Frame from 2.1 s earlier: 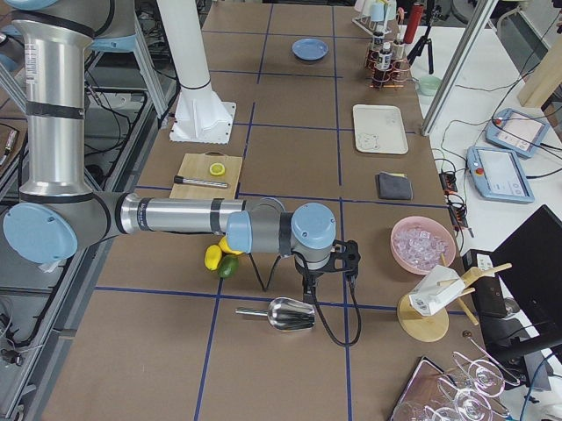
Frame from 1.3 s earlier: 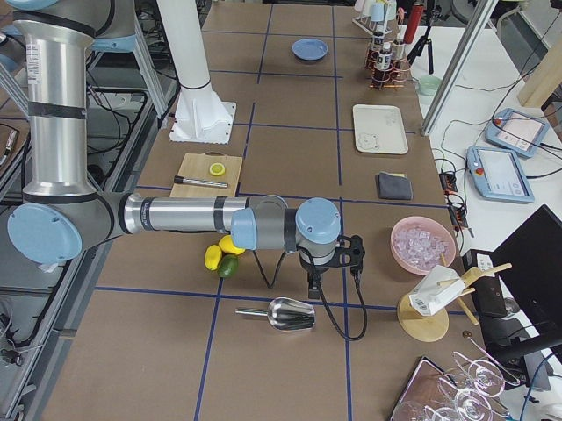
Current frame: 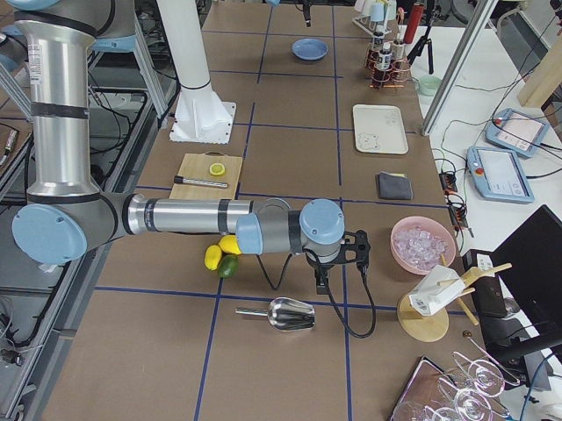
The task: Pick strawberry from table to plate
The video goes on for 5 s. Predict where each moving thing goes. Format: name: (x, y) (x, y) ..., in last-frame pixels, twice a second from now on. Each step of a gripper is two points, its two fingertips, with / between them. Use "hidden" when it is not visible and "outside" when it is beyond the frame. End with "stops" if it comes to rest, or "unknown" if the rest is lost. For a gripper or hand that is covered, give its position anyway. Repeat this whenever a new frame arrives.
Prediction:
blue plate: (310, 49) (310, 49) (310, 49) (310, 49) (311, 49) (312, 45) (312, 40) (312, 60) (311, 86) (310, 111) (302, 119)
robot's left gripper: (307, 19)/(306, 25) (307, 28)/(308, 34) (309, 34)/(310, 41) (308, 38)/(309, 43) (308, 41)/(308, 42) (300, 39)/(300, 39) (309, 34)/(309, 34) (314, 57)/(314, 57) (312, 86)/(312, 86) (300, 102)/(300, 102) (291, 110)/(292, 110)
robot's right gripper: (321, 253)/(322, 285) (322, 252)/(322, 284) (322, 252)/(322, 284) (322, 251)/(322, 283) (323, 250)/(323, 282) (323, 249)/(323, 280) (323, 248)/(323, 280) (327, 221)/(326, 250) (323, 201)/(321, 227) (316, 197)/(314, 221) (312, 194)/(310, 217)

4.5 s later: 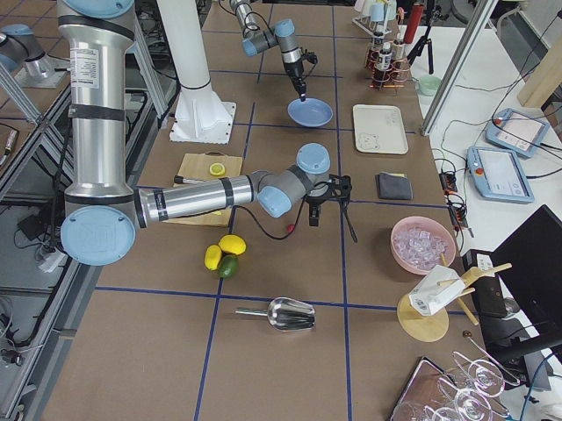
blue plate: (310, 111) (302, 119) (297, 124) stops
red strawberry: (291, 229) (291, 229) (291, 229) hidden hidden hidden hidden (290, 226) (293, 211) (300, 184) (300, 155)
robot's left gripper: (300, 102)/(301, 102) (291, 110)/(292, 110) (289, 105)/(291, 107) (298, 88)/(303, 92) (303, 81)/(308, 85) (303, 79)/(309, 84) (303, 79)/(308, 83) (303, 79)/(308, 83) (306, 76)/(311, 81) (314, 61)/(317, 67) (324, 30)/(323, 38)
robot's right gripper: (316, 197)/(314, 221) (312, 193)/(310, 217) (311, 195)/(309, 218) (303, 201)/(302, 223) (293, 216)/(292, 237) (292, 217)/(292, 237) (292, 218)/(291, 237) (291, 225)/(291, 233) (293, 212)/(293, 220) (303, 183)/(304, 190) (311, 138)/(311, 144)

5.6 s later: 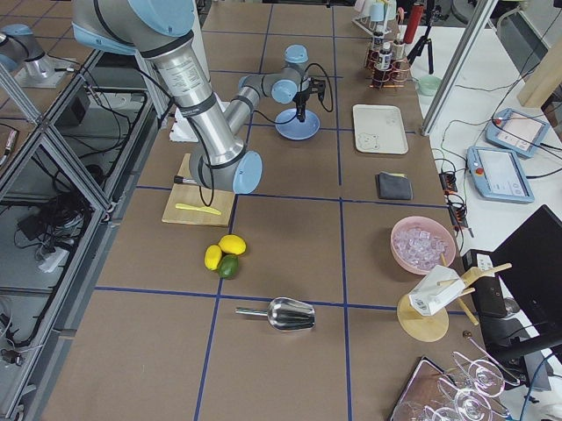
robot's left gripper: outside/(326, 9) outside/(327, 5) outside/(327, 5) outside/(327, 5) outside/(324, 8) outside/(321, 2) outside stops
robot's right gripper: (303, 116)/(302, 122) (301, 120)/(300, 125) (302, 119)/(301, 124) (302, 113)/(301, 125) (306, 104)/(305, 119) (314, 123)/(317, 139) (323, 171)/(331, 192) (325, 211)/(334, 237) (328, 229)/(334, 258) (311, 265)/(314, 296) (308, 271)/(309, 303)

